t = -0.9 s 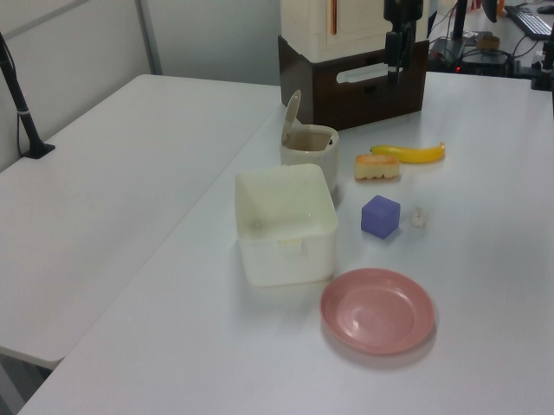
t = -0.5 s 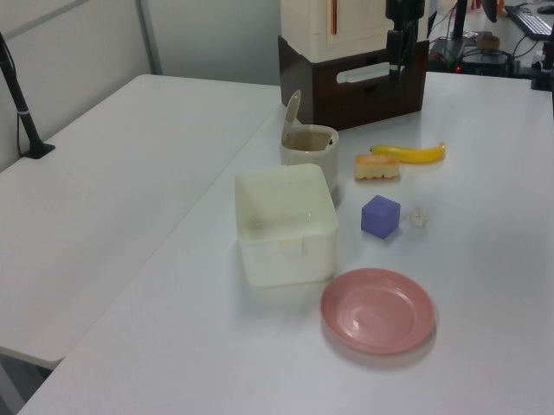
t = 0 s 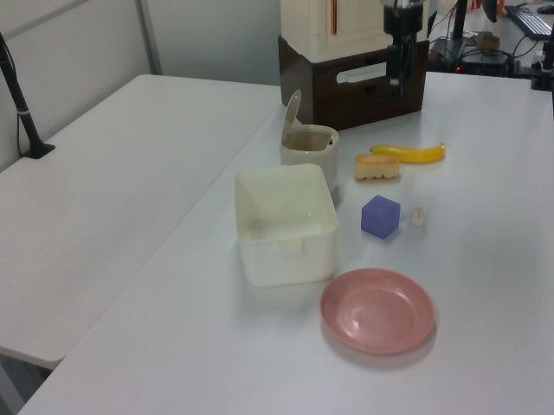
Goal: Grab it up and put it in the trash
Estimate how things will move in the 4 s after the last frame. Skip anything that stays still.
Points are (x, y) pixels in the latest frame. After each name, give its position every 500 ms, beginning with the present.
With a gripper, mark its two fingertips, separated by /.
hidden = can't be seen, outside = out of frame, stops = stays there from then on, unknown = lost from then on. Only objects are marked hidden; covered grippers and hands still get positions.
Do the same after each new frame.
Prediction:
crumpled white paper ball: (419, 217) (419, 217) (419, 217) (418, 218) (415, 195) (388, 137) (347, 106) hidden hidden
gripper: (406, 79)/(396, 94) (410, 125)/(405, 143) (410, 183)/(412, 208) (414, 206)/(417, 226) (413, 210)/(414, 216) (393, 129)/(392, 132) (337, 113)/(333, 115) (323, 115)/(308, 120) (357, 91)/(341, 105)

